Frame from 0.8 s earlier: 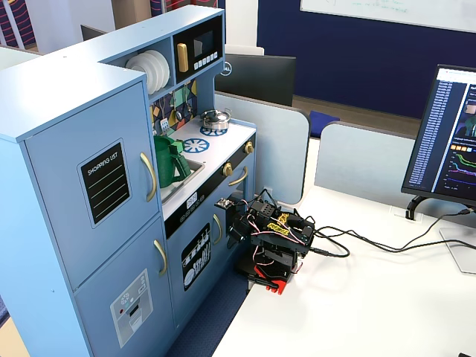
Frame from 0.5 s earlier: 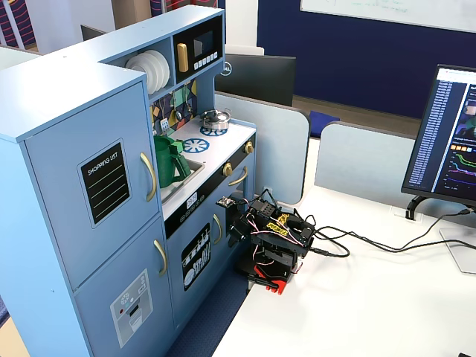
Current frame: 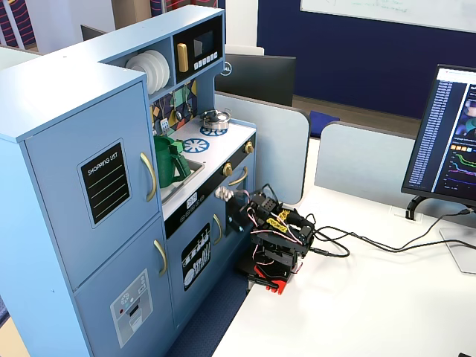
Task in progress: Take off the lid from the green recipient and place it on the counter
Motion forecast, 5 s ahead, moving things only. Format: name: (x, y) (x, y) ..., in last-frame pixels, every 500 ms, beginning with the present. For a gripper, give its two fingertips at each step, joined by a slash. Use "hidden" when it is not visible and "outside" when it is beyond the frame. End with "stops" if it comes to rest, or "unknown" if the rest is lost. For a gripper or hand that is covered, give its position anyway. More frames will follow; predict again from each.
green lid: (162, 145) (162, 145) (162, 145) (162, 145) (162, 145) (162, 145) (166, 139) (183, 127) (207, 132) (205, 145) (202, 149)
black robot gripper: (225, 236)/(228, 233) (190, 178)/(201, 168) (179, 167)/(191, 153) (172, 158)/(183, 144) (171, 154)/(181, 143) (170, 150)/(179, 142) (175, 143)/(182, 136) (192, 132)/(200, 127) (212, 137)/(221, 134) (210, 149)/(220, 146) (208, 158)/(218, 155)

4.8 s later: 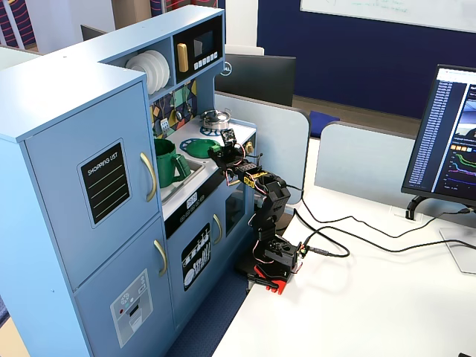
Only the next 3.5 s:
black robot gripper: (208, 152)/(219, 149) (207, 169)/(216, 165) (205, 185)/(213, 182) (209, 210)/(215, 207) (221, 237)/(225, 234) (229, 246)/(232, 243) stops

